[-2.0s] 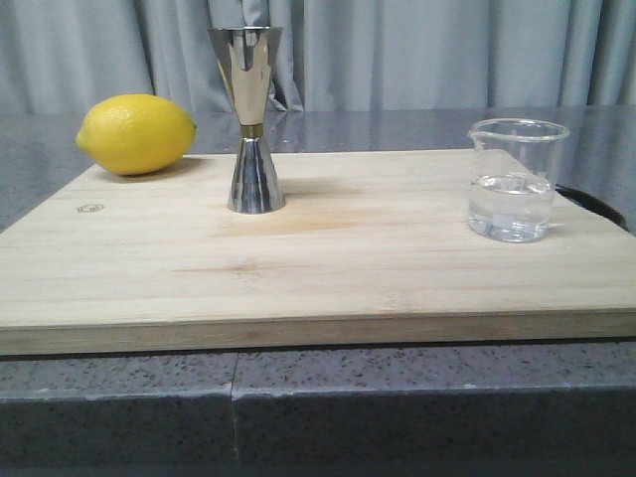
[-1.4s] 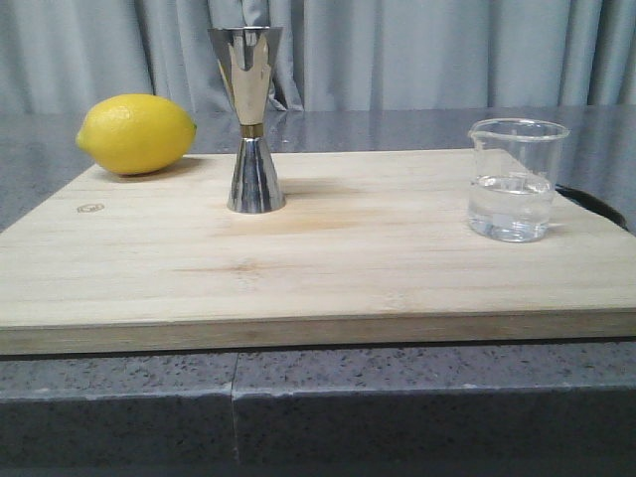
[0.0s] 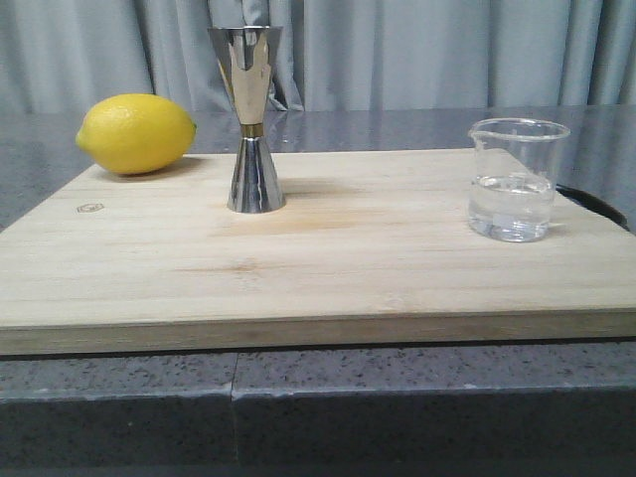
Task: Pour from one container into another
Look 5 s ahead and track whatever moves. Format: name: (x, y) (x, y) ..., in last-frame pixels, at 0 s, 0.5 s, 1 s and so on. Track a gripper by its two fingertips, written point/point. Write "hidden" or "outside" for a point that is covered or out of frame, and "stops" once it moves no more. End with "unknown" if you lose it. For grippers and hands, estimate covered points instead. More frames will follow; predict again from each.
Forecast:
robot's left gripper: outside outside outside outside outside outside (55, 78)/(68, 83) (155, 123)/(158, 129) (218, 133)/(226, 143) (300, 105)/(308, 117) (304, 99)/(308, 106)

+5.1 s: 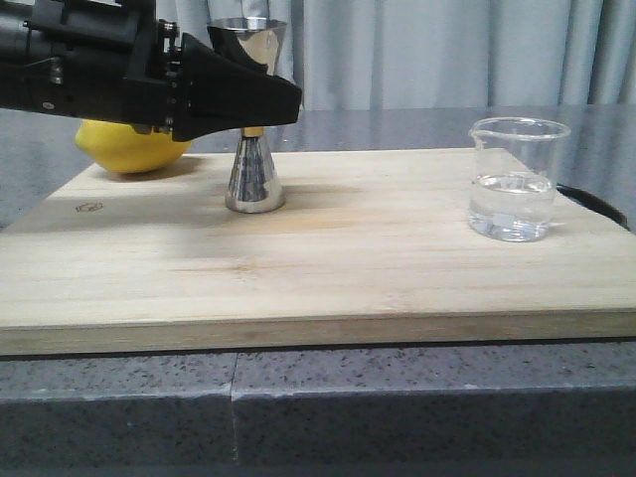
steel jigger: (251, 115) (266, 88) (272, 78) stops
small glass beaker: (515, 180) (515, 180) (515, 180) (515, 180) (515, 180) (515, 180) (512, 180) (513, 161) (522, 130) hidden hidden
robot's left gripper: (304, 98)/(309, 105) (316, 55)/(322, 56) (328, 56)/(334, 57) stops
robot's right gripper: outside outside outside outside (483, 112)/(571, 95) (461, 185)/(546, 160) (426, 212)/(505, 189) (442, 205)/(490, 192) (447, 80)/(498, 76) outside outside

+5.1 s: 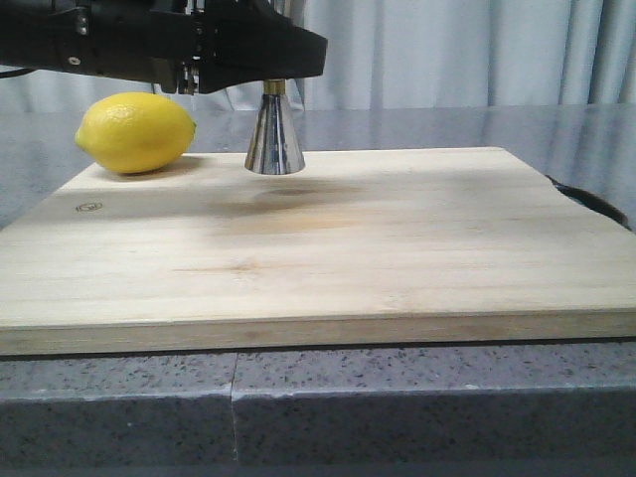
robot's right gripper: outside outside outside outside outside outside outside outside outside outside (498, 69)/(547, 61)

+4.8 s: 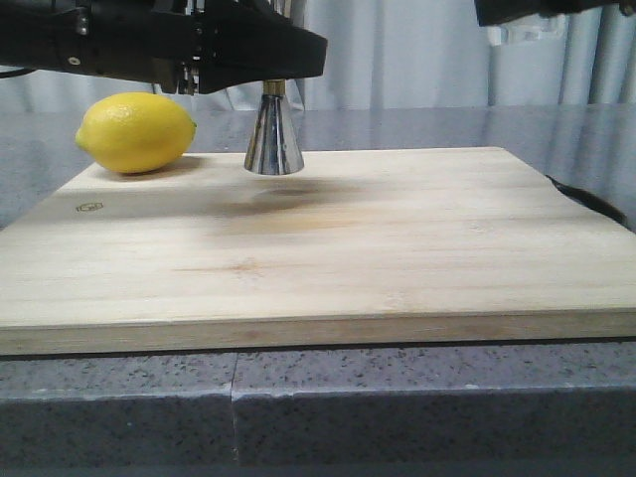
steel jigger: (272, 78) (272, 79) (272, 79) (272, 79) (272, 79) (272, 79) (272, 79) (272, 81) (272, 84) (271, 120) (271, 120)
small glass beaker: (525, 0) (557, 89) (526, 144) (511, 153) stops
robot's left gripper: (328, 55)/(334, 56) (328, 56)/(334, 56) (328, 56)/(334, 56) (328, 56)/(334, 56) (328, 56)/(334, 56) (328, 56)/(334, 56) (328, 56)/(334, 56) (328, 56)/(334, 56) (328, 64)/(333, 64) (331, 122)/(336, 124) (328, 130)/(336, 136)
robot's right gripper: (473, 25)/(520, 15) (514, 116)/(565, 113) (468, 168)/(513, 159) (453, 176)/(503, 162) (470, 198)/(545, 186) (584, 167)/outside outside stops

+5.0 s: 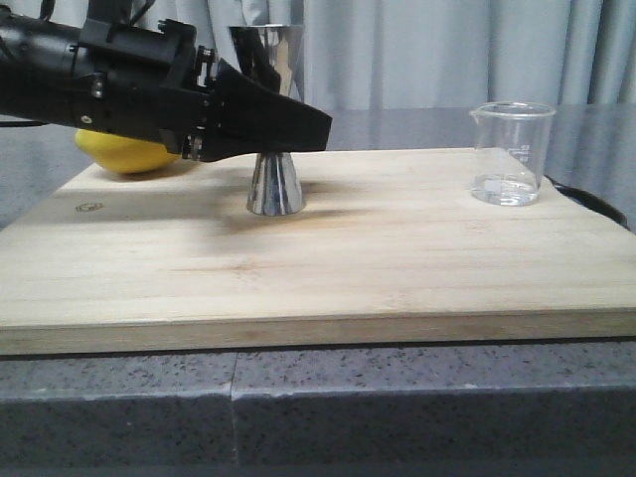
robot's left gripper: (328, 130)/(336, 136) (261, 114)/(270, 130) (13, 17)/(38, 29) outside stops

